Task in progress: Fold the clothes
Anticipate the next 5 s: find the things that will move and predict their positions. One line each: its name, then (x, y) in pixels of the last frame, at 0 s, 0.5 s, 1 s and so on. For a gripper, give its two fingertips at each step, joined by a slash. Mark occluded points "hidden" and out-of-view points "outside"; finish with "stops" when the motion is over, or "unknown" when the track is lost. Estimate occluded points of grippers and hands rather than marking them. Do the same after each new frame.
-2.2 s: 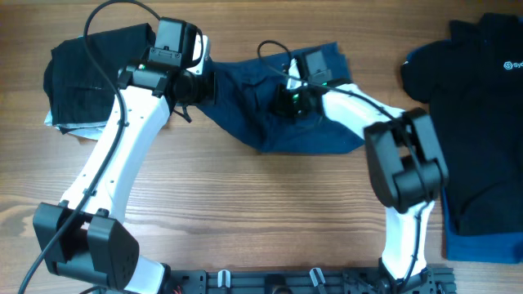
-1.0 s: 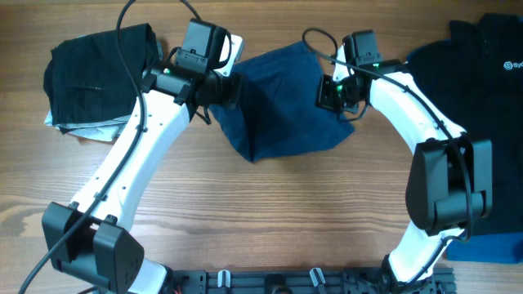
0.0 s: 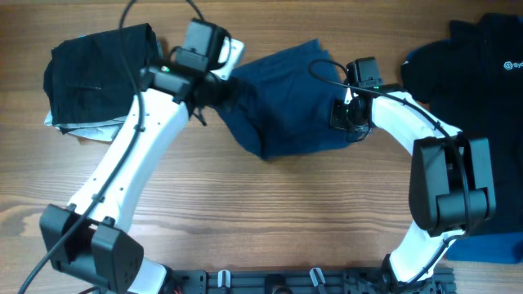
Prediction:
navy blue shorts: (290, 101) (268, 103) (287, 105) (296, 106) (303, 105) (305, 104) (307, 104) stops
robot's left gripper: (221, 88)/(221, 89) (204, 71)/(204, 71) (240, 83)/(240, 83) (266, 87)/(266, 87) (276, 88)/(276, 88) (302, 80)/(302, 80) (334, 94)/(334, 95) (338, 83)/(338, 83) (341, 91)/(341, 91) (342, 91)/(342, 91) (338, 89)/(350, 97)
robot's right gripper: (337, 124)/(337, 124) (313, 134)/(314, 134) (331, 113)/(331, 113) (356, 124)/(356, 124) (356, 129)/(356, 129) (356, 130)/(356, 130) (356, 130)/(356, 130) (352, 129)/(352, 129) (352, 128)/(352, 129) (375, 104)/(385, 109) (395, 100)/(405, 106)

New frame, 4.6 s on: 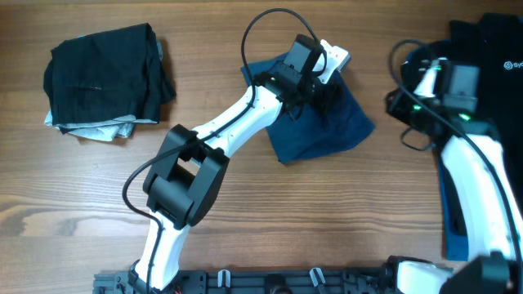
robot's left gripper: (342, 92)/(342, 92) (333, 89)/(356, 104) (303, 58)/(316, 62) (273, 65)/(282, 66) (266, 67)/(272, 68) (279, 99)/(279, 99) (298, 133)/(298, 133) (308, 121)/(308, 121) (315, 143)/(315, 143) (312, 146)/(312, 146) (303, 139)/(303, 139)
robot's right gripper: (391, 97)/(402, 103) (395, 99)/(405, 104) (370, 96)/(370, 96) (346, 130)/(346, 130) (345, 113)/(345, 113) (334, 58)/(334, 58) (323, 72)/(325, 73) (322, 67)/(322, 67) (350, 112)/(350, 112) (355, 114)/(356, 115) (359, 79)/(394, 91)

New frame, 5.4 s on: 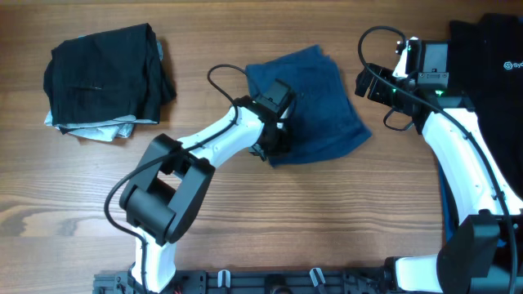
navy blue shorts: (307, 107) (272, 96) (272, 96) (269, 93) (253, 74) (242, 63) (241, 63) (246, 96) (249, 106) stops
robot's left gripper: (281, 151)/(281, 151) (186, 76)/(214, 70) (260, 109)/(260, 109) (265, 145)/(265, 145) (195, 98)/(205, 95) (253, 47)/(253, 47) (271, 79)/(271, 79) (257, 136)/(257, 136) (227, 123)/(247, 121) (199, 120)/(233, 105) (202, 134)/(234, 119)

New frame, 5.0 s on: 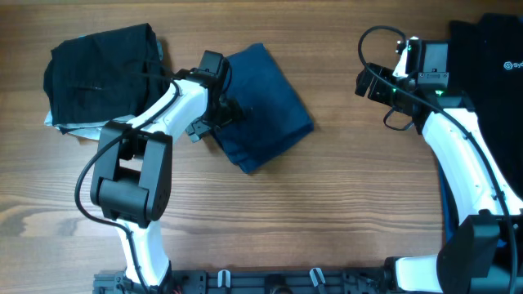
navy blue shorts: (253, 106) (255, 108) (238, 100) (189, 77) (140, 54) (109, 43) (97, 45) (90, 52) (87, 62) (87, 67) (87, 67)
robot's left gripper: (202, 134)/(234, 119) (219, 128)/(226, 124) (213, 121)/(214, 120) (199, 59)/(200, 59) (117, 27)/(118, 26) (83, 39)/(84, 39) (75, 42)/(76, 42) (65, 31)/(66, 30) (81, 57)/(88, 50) (69, 96)/(99, 62) (91, 93)/(92, 93)

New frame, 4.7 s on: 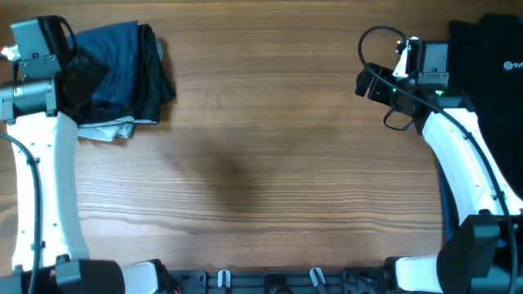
robot's left gripper: (70, 90)/(90, 68) (92, 103)/(92, 103) (97, 146)/(97, 146) (93, 120)/(93, 120) (62, 126)/(62, 126) (23, 133)/(23, 133) (105, 115)/(106, 114) (98, 114)/(99, 114) (92, 112)/(92, 112) (92, 110)/(92, 110) (122, 101)/(122, 101)

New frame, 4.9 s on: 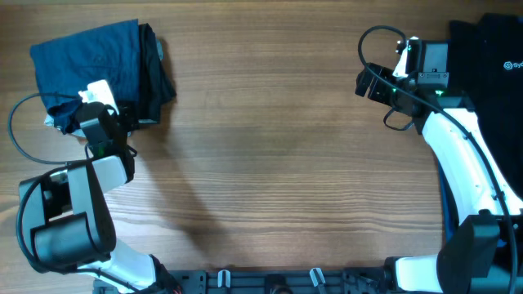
robot's left gripper: (116, 103)/(116, 102) (151, 96)/(152, 96) (97, 70)/(100, 68) (86, 98)/(87, 96) (55, 57)/(57, 55) (123, 69)/(125, 68) (125, 58)/(125, 58) (67, 110)/(67, 107) (26, 69)/(26, 68) (147, 100)/(150, 98) (128, 117)/(163, 98)

